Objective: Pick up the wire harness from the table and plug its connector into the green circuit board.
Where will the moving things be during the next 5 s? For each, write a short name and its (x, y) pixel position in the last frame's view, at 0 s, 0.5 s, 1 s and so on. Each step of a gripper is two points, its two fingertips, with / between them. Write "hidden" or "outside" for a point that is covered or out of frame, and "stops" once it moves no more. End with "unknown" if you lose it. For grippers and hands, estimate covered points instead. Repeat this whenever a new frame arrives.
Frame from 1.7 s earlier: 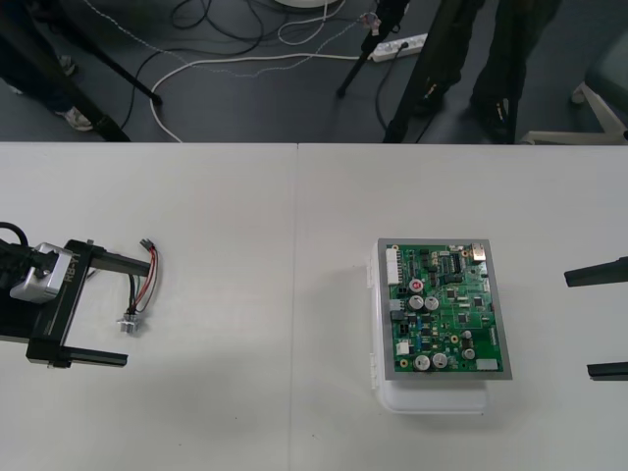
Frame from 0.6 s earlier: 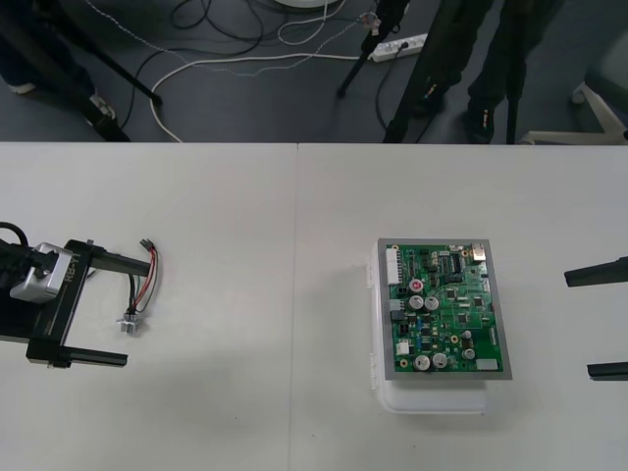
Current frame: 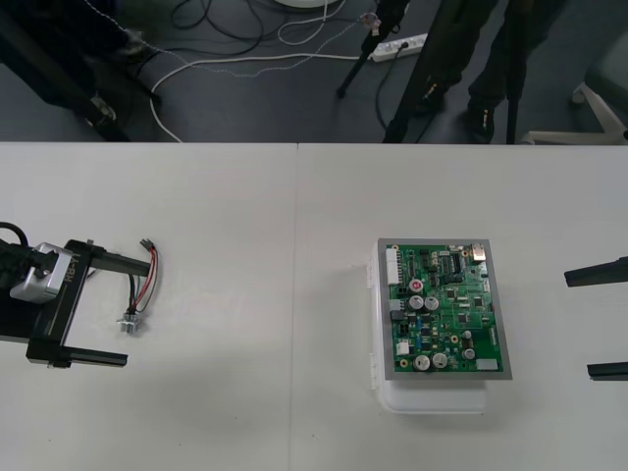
robot's left gripper: (119, 360)/(142, 280) (119, 360)/(142, 280) (119, 360)/(142, 280) (119, 360)/(142, 280) (120, 365)/(143, 285) (117, 372)/(135, 298) (97, 367)/(113, 298) (90, 376)/(94, 317) (104, 370)/(85, 325) (119, 356)/(86, 323) (131, 343)/(97, 319)
robot's right gripper: (584, 361)/(564, 281) (584, 361)/(564, 281) (584, 361)/(564, 281) (584, 361)/(564, 281) (584, 361)/(564, 281) (583, 362)/(564, 282) (582, 364)/(563, 284) (583, 362)/(563, 282) (565, 353)/(552, 275) (576, 347)/(557, 269) (580, 314)/(566, 237)

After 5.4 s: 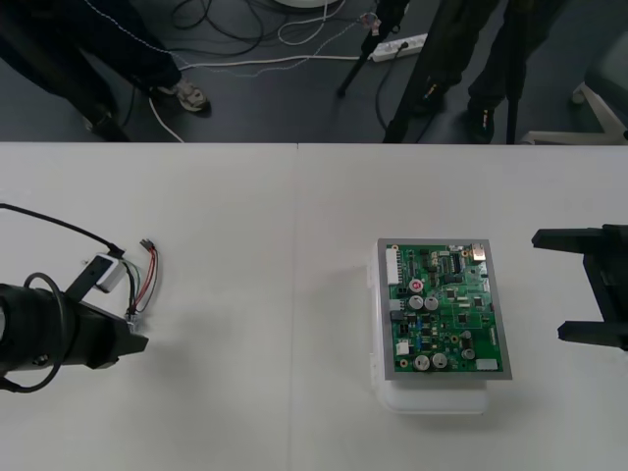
robot's left gripper: (134, 347)/(97, 329) (136, 352)/(96, 336) (135, 346)/(96, 335) (133, 346)/(94, 337) (138, 337)/(99, 329) (138, 331)/(99, 324) (139, 326)/(101, 320) (140, 325)/(102, 320) (141, 324)/(103, 318) (136, 323)/(108, 319) (130, 322)/(113, 319)
robot's right gripper: (558, 320)/(534, 240) (551, 329)/(524, 239) (550, 335)/(526, 241) (548, 343)/(527, 249) (550, 343)/(530, 251) (558, 340)/(540, 250) (560, 337)/(543, 248) (560, 339)/(543, 249) (560, 351)/(540, 258) stops

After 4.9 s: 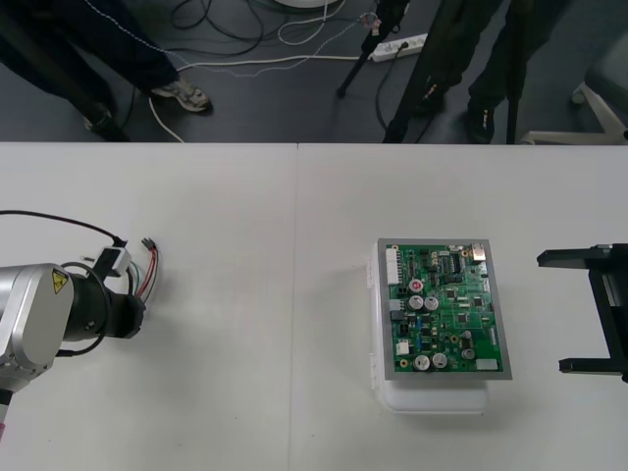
multicolored wire harness: (132, 284) (132, 284) (137, 283) (156, 276) (152, 257) (155, 239) (163, 265) (171, 291) (184, 319) (215, 357) (246, 394)
robot's left gripper: (130, 322)/(113, 319) (130, 322)/(113, 319) (138, 321)/(122, 319) (154, 313)/(140, 309) (139, 297)/(127, 292) (135, 284)/(125, 274) (119, 292)/(117, 276) (103, 309)/(111, 287) (116, 382)/(136, 353) (138, 422)/(164, 392) (162, 448)/(192, 417)

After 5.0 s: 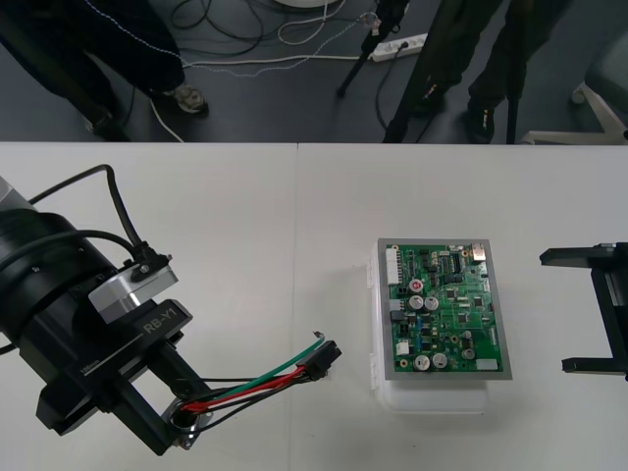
multicolored wire harness: (246, 394) (259, 388) (271, 382) (279, 377) stops
robot's left gripper: (162, 448)/(192, 417) (191, 443)/(220, 414) (196, 437)/(224, 409) stops
robot's right gripper: (564, 353)/(544, 259) (564, 353)/(544, 259) (565, 349)/(545, 255) (548, 332)/(519, 234) (510, 287)/(479, 195) (457, 270)/(431, 179) (432, 297)/(399, 196) (430, 336)/(385, 223) (414, 359)/(364, 242) (401, 373)/(347, 249) (388, 389)/(328, 261)

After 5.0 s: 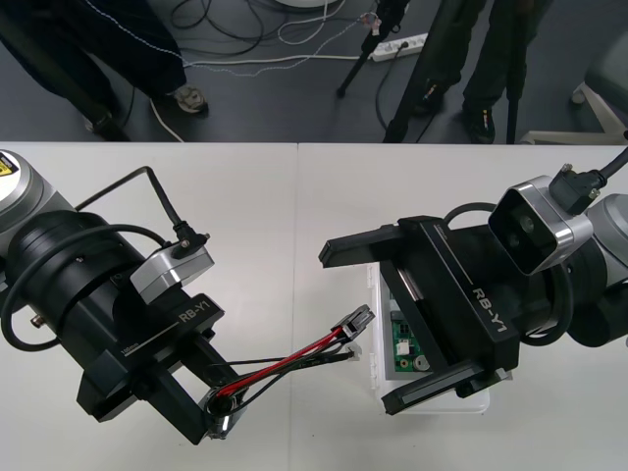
multicolored wire harness: (281, 373) (281, 373) (280, 368) (282, 360) (288, 352) (312, 333) (371, 298) (396, 277) (405, 258) (402, 253) (391, 257)
robot's left gripper: (198, 437)/(226, 410) (198, 437)/(226, 410) (198, 437)/(226, 410) (193, 441)/(230, 406) (166, 464)/(250, 385) (182, 449)/(258, 373) (183, 371)/(240, 301) (178, 295)/(209, 231) (199, 258)/(219, 194) (217, 241)/(233, 172) (258, 261)/(269, 187)
robot's right gripper: (387, 390)/(328, 261) (368, 360)/(337, 294) (351, 331)/(345, 318) (352, 326)/(346, 313) (353, 325)/(347, 312) (384, 308)/(378, 296) (439, 280)/(435, 269) (464, 256)/(460, 246) (452, 239)/(451, 230) (437, 226)/(437, 218) (421, 236)/(421, 227)

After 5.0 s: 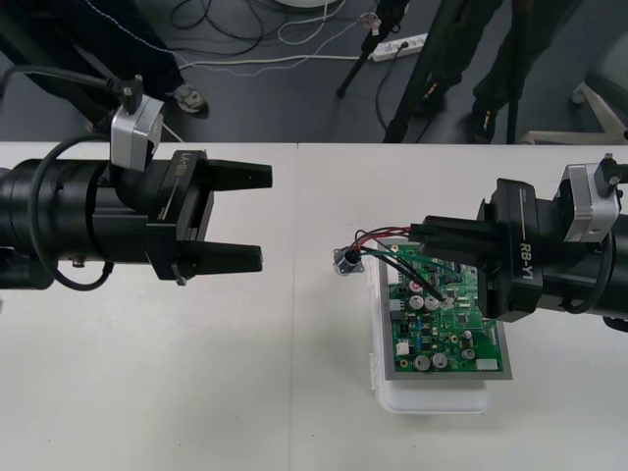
multicolored wire harness: (391, 257) (379, 265) (369, 273) (359, 280) stops
robot's left gripper: (258, 261)/(269, 187) (288, 287)/(301, 204) (314, 297)/(325, 209) (335, 318)/(350, 221) (344, 331)/(362, 234) (344, 331)/(362, 234) (353, 303)/(361, 249) (360, 271)/(360, 268) (360, 271)/(360, 268) (360, 269)/(361, 266) (354, 269)/(354, 266)
robot's right gripper: (421, 236)/(421, 227) (410, 247)/(410, 237) (396, 256)/(396, 246) (386, 263)/(386, 253) (381, 264)/(381, 254) (381, 263)/(380, 253) (381, 263)/(380, 253) (381, 263)/(380, 253) (381, 263)/(380, 253) (382, 304)/(380, 214) (386, 303)/(384, 205)

